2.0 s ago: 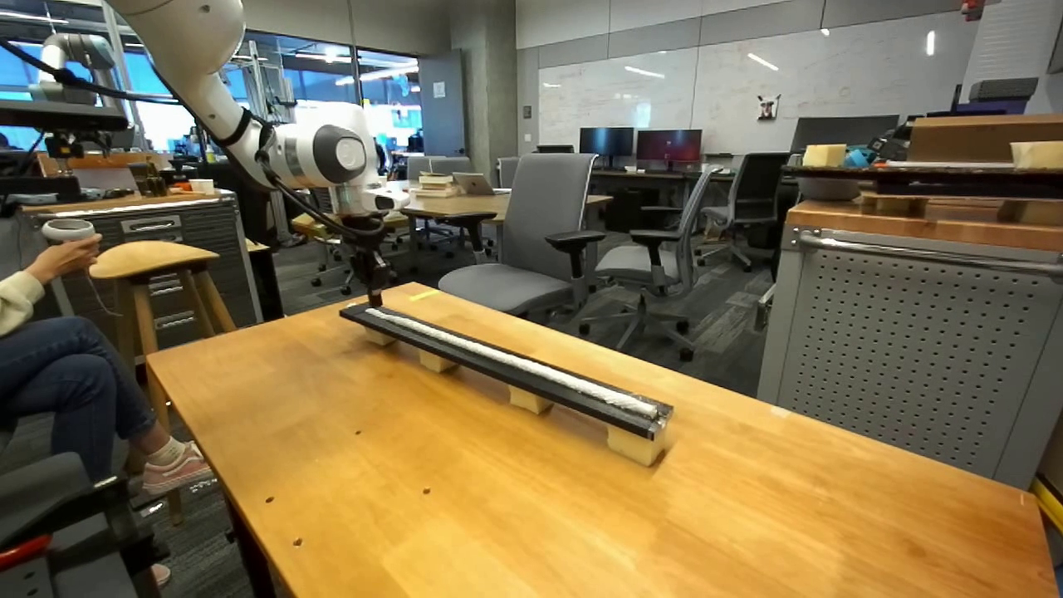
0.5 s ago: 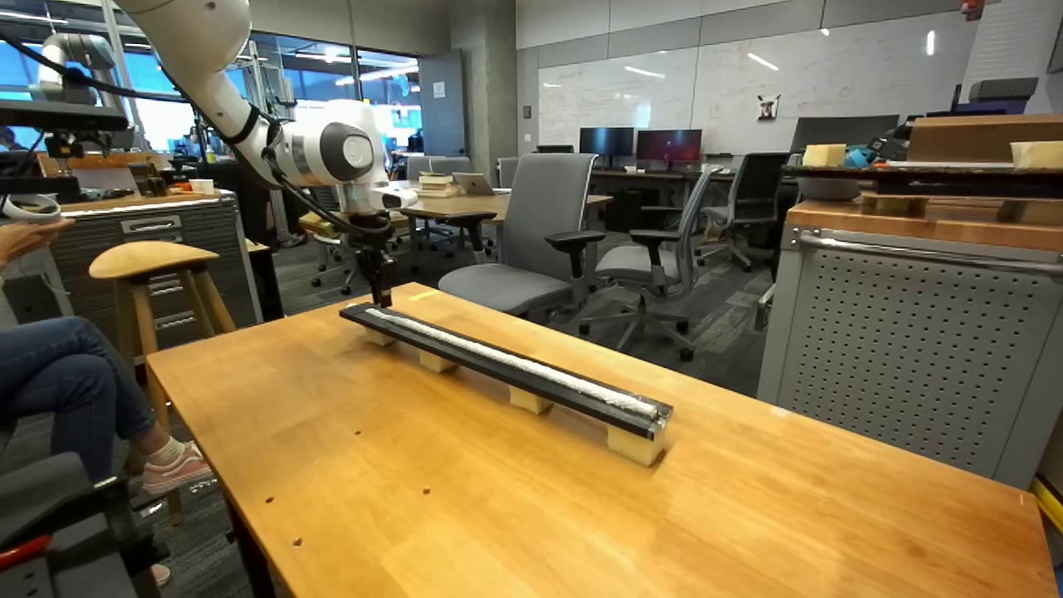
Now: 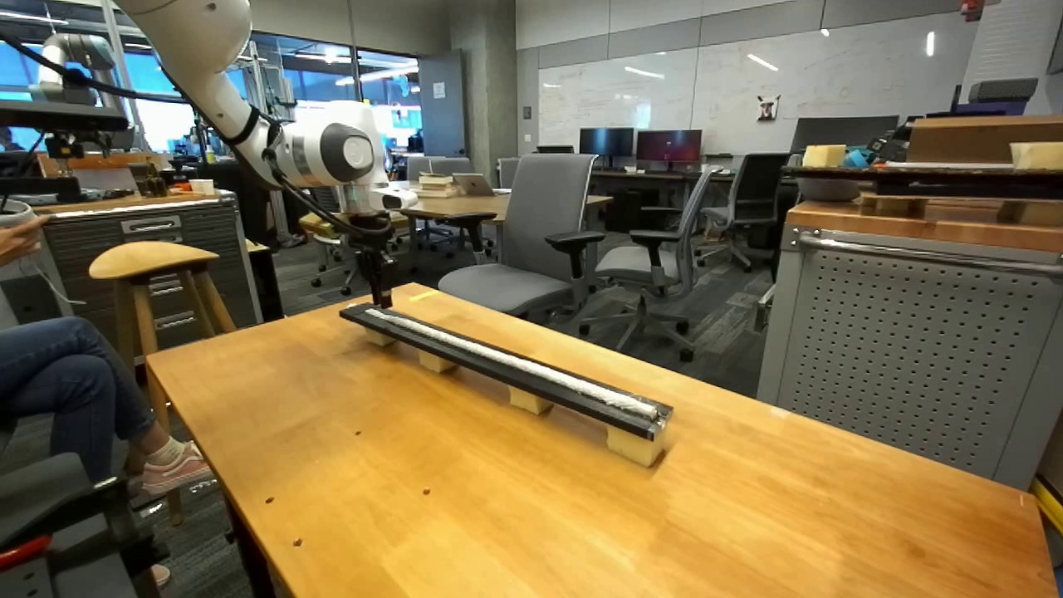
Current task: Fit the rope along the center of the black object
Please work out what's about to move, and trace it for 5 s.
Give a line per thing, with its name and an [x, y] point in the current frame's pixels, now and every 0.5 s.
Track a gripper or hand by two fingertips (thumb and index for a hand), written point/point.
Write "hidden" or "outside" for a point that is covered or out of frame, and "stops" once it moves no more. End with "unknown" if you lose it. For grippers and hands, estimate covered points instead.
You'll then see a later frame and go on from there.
human hand: [28, 218]/[45, 221] [36, 216]/[53, 218] [37, 223]/[54, 225] [38, 231]/[55, 233] [44, 240]/[61, 243] [51, 249]/[68, 252] [57, 253]/[76, 255] [51, 248]/[69, 250] [45, 242]/[63, 245] [42, 232]/[60, 234] [44, 231]/[62, 233]
gripper: [389, 306]/[382, 303] [400, 306]/[382, 299] [401, 305]/[389, 300] [397, 310]/[397, 310] [401, 320]/[401, 320] [403, 320]/[402, 320] [404, 320]/[404, 320] [404, 320]/[404, 320] [414, 319]/[414, 319] [429, 324]/[429, 324] [427, 314]/[427, 314]

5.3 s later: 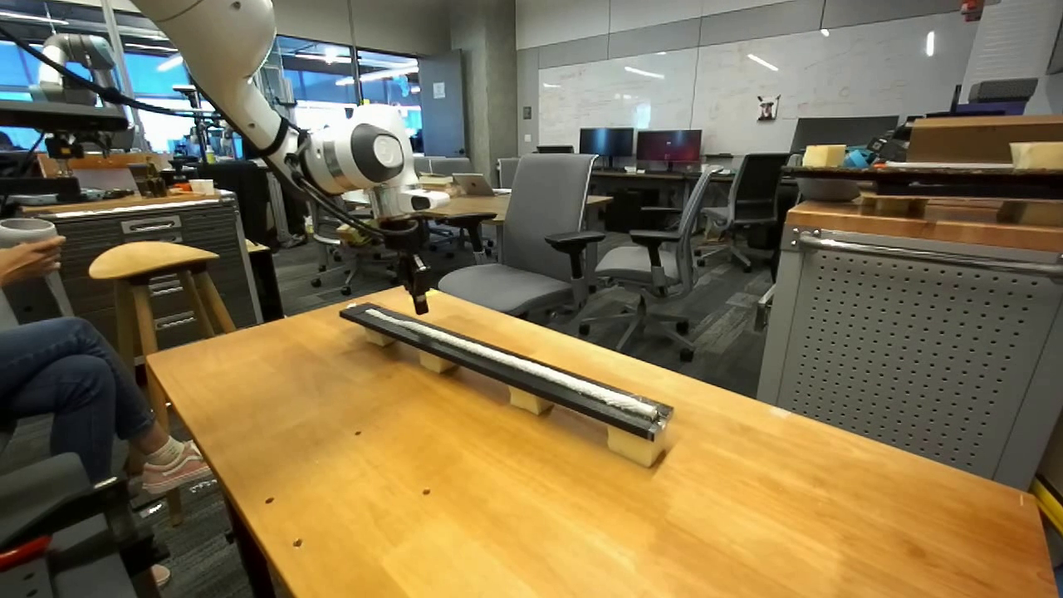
human hand: [46, 238]/[65, 239] [55, 253]/[72, 255] [60, 267]/[77, 267] [59, 268]/[75, 268] [56, 257]/[72, 259] [51, 252]/[66, 253] [63, 274]/[79, 275] [76, 291]/[93, 291] [85, 303]/[102, 303] [87, 315]/[104, 316] [82, 321]/[99, 323]
gripper: [425, 312]/[424, 312] [423, 326]/[423, 326] [424, 328]/[424, 328] [427, 328]/[427, 328] [427, 328]/[427, 328] [438, 328]/[438, 328] [439, 332]/[439, 332] [447, 338]/[447, 338] [453, 340]/[453, 340] [469, 345]/[469, 345] [475, 347]/[475, 346]

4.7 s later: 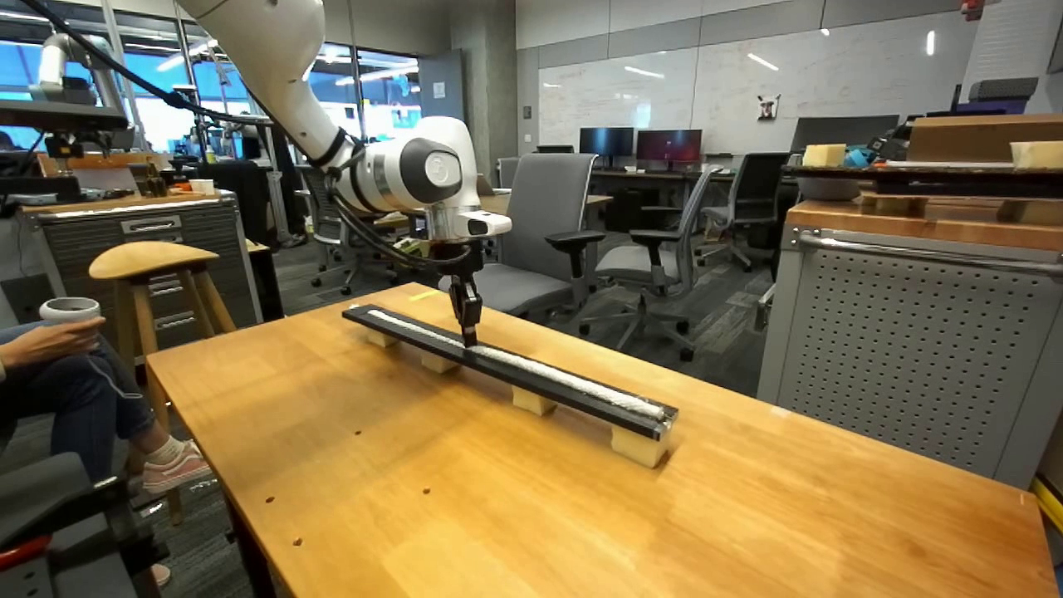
human hand: [86, 319]/[103, 321] [79, 324]/[95, 325] [62, 326]/[79, 328] [58, 328]/[74, 331] [68, 325]/[85, 327] [59, 302]/[76, 304] [72, 284]/[89, 286] [88, 280]/[105, 280] [96, 298]/[113, 298] [103, 321]/[119, 322] [107, 327]/[124, 329]
gripper: [472, 346]/[472, 346] [478, 347]/[478, 347] [485, 348]/[485, 348] [484, 350]/[483, 350] [494, 356]/[493, 355] [496, 357]/[496, 356] [496, 358]/[496, 358] [509, 348]/[509, 348] [511, 344]/[511, 344] [514, 363]/[513, 363] [514, 363]/[514, 363]

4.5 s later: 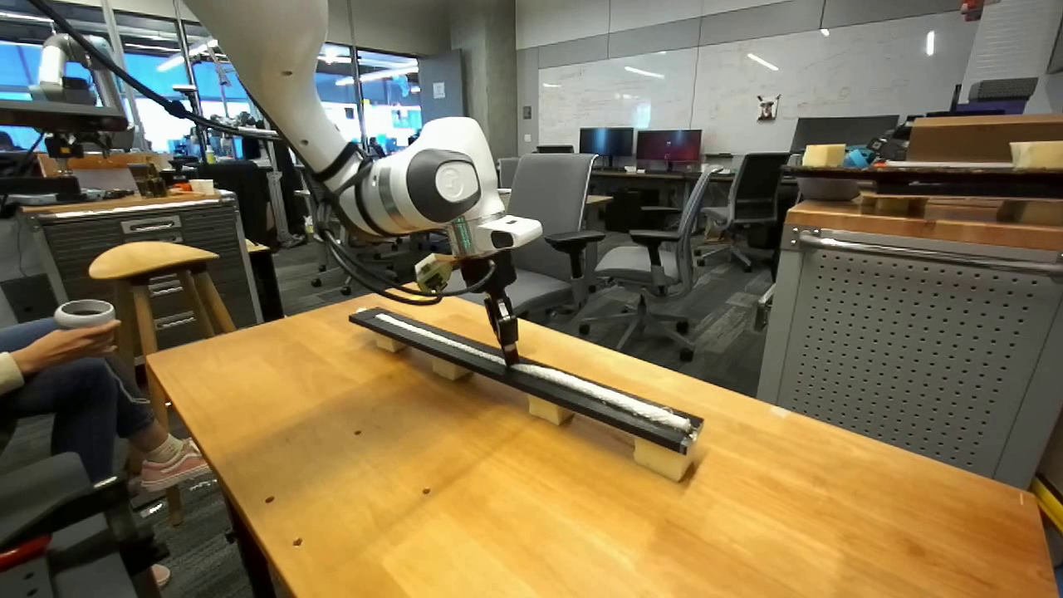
human hand: [103, 322]/[120, 324] [107, 327]/[124, 329] [112, 332]/[128, 334] [117, 337]/[134, 339] [123, 341]/[140, 341] [126, 345]/[143, 347] [123, 338]/[140, 340] [129, 347]/[146, 348] [130, 347]/[147, 348] [119, 332]/[136, 333] [119, 330]/[136, 330]
gripper: [514, 363]/[513, 363] [514, 363]/[514, 363] [520, 365]/[520, 365] [536, 372]/[536, 371] [547, 374]/[547, 373] [564, 380]/[563, 380] [572, 385]/[572, 385] [578, 388]/[578, 387] [592, 396]/[592, 395] [601, 398]/[601, 398] [603, 387]/[602, 386]

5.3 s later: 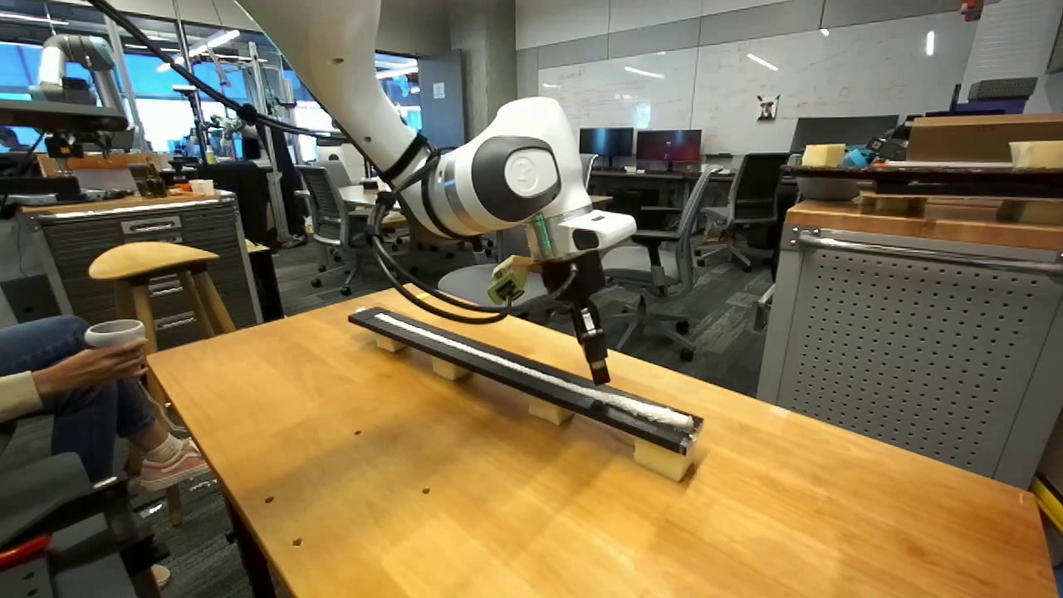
human hand: [130, 341]/[146, 341] [137, 364]/[156, 367] [140, 369]/[156, 372] [142, 374]/[160, 380] [145, 378]/[163, 386] [147, 381]/[166, 391] [150, 388]/[170, 396] [147, 384]/[167, 390] [131, 354]/[148, 354] [133, 357]/[150, 358] [143, 374]/[161, 379]
gripper: [603, 383]/[603, 382] [607, 399]/[607, 399] [611, 402]/[611, 402] [619, 404]/[619, 404] [636, 409]/[636, 409] [650, 413]/[649, 413] [656, 418]/[656, 417] [657, 419]/[657, 419] [660, 415]/[660, 414] [670, 409]/[670, 409] [672, 418]/[672, 417]

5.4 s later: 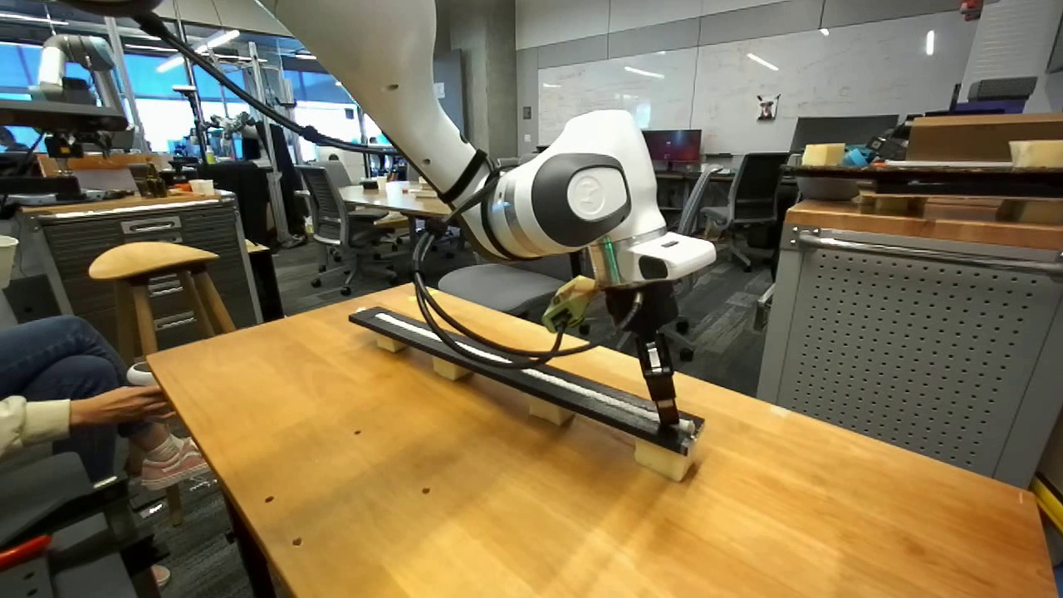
human hand: [149, 387]/[168, 394] [145, 374]/[164, 380] [143, 367]/[162, 374] [148, 380]/[166, 388] [150, 387]/[170, 396] [146, 376]/[164, 384] [117, 309]/[134, 309] [87, 264]/[104, 264] [52, 240]/[68, 240] [32, 221]/[50, 223] [73, 221]/[98, 233]
gripper: [672, 424]/[672, 424] [672, 425]/[672, 425] [677, 416]/[677, 416] [681, 416]/[681, 416] [685, 426]/[685, 425] [686, 425]/[686, 425] [674, 403]/[674, 403] [619, 343]/[619, 343] [545, 309]/[545, 309] [479, 295]/[478, 295] [413, 300]/[402, 301]

